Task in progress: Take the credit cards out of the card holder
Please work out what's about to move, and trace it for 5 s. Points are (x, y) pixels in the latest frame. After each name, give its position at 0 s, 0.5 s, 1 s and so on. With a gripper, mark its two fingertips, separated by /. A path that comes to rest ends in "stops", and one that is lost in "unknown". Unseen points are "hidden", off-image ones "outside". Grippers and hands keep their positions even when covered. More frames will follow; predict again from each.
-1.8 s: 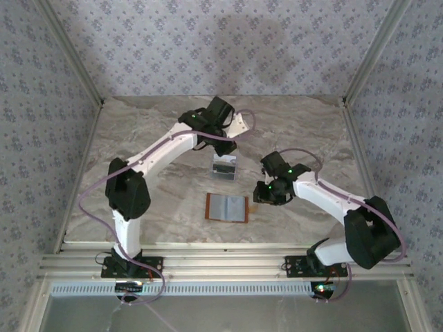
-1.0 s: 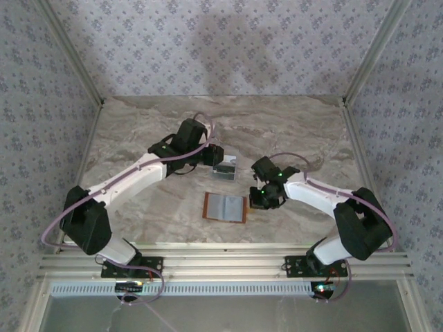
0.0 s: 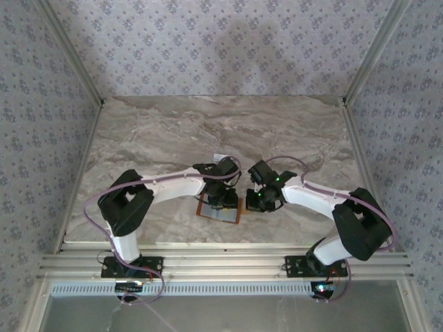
robot's left gripper: (229, 208)/(234, 208) (233, 210)/(238, 209) (228, 208)/(232, 208) (216, 206)/(224, 207) (206, 202)/(214, 204) (192, 203)/(200, 204) (203, 196)/(210, 196) (220, 201)/(224, 200) (222, 201)/(225, 200) (221, 203)/(224, 202) (219, 205)/(222, 204)
robot's right gripper: (249, 209)/(250, 209) (248, 209)/(249, 209) (248, 209)/(250, 209) (249, 209)/(250, 210) (249, 210)/(250, 210) (251, 206)/(254, 206) (250, 199)/(257, 200) (240, 205)/(245, 206) stops

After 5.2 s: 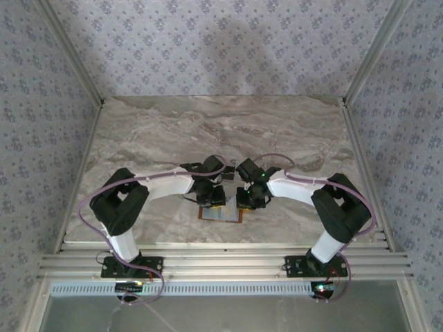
robot's left gripper: (219, 206)/(222, 205) (215, 207)/(218, 207) (219, 203)/(222, 202) (216, 207)/(221, 205) (220, 206)/(224, 204) (221, 206)/(224, 205) (220, 205)/(221, 204) (218, 204)/(219, 204) (220, 205)/(221, 204) (217, 205)/(218, 204) (212, 200)/(213, 200)

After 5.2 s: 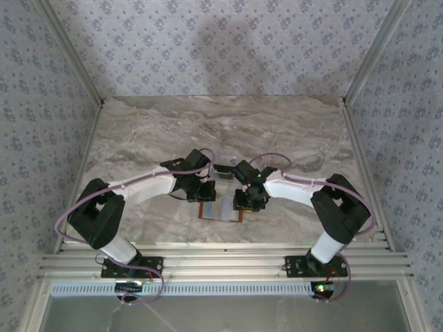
robot's left gripper: (213, 200)/(214, 200) (216, 202)/(216, 202) (214, 203)/(215, 203) (210, 200)/(211, 200) (206, 188)/(206, 188) (210, 179)/(210, 179) (222, 165)/(222, 165) (227, 154)/(227, 154) (229, 154)/(228, 155) (224, 156)/(224, 156) (223, 160)/(223, 160)
robot's right gripper: (238, 208)/(247, 209) (236, 208)/(247, 209) (237, 208)/(247, 208) (237, 208)/(247, 207) (241, 206)/(250, 206) (255, 196)/(264, 197) (266, 198)/(275, 200) stops

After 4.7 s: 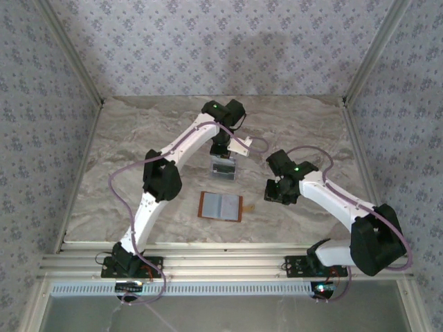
pale pink credit card: (224, 159) (222, 160) (219, 159) hidden hidden hidden hidden hidden hidden hidden (228, 207)
robot's left gripper: (223, 156)/(223, 157) (222, 159)/(222, 159) (219, 159)/(219, 160) (223, 146)/(224, 152) (226, 143)/(228, 148) (217, 154)/(222, 156) (200, 166)/(206, 165) (214, 184)/(218, 184) (232, 196)/(234, 196) (236, 205)/(237, 205) (229, 208)/(232, 207)
robot's right gripper: (269, 198)/(277, 200) (269, 198)/(277, 200) (268, 198)/(276, 200) (268, 198)/(275, 200) (259, 197)/(267, 199) (248, 202)/(257, 203) (238, 201)/(246, 202) (245, 208)/(252, 209) stops

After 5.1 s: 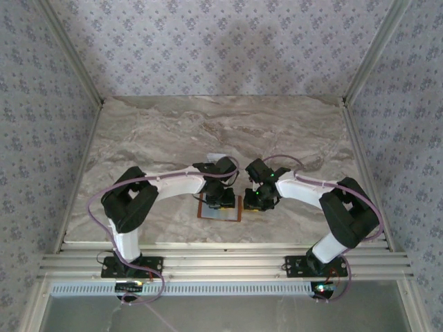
robot's left gripper: (226, 208)/(231, 207) (215, 205)/(222, 207) (204, 202)/(212, 204) (195, 197)/(202, 198) (213, 197)/(219, 196) (219, 202)/(223, 201) (218, 205)/(221, 204) (218, 206)/(221, 205) (218, 206)/(222, 205) (220, 206)/(224, 205) (214, 206)/(218, 206)
robot's right gripper: (248, 208)/(252, 209) (248, 208)/(253, 209) (250, 208)/(255, 209) (244, 205)/(251, 205) (241, 206)/(249, 206) (239, 206)/(245, 206) stops

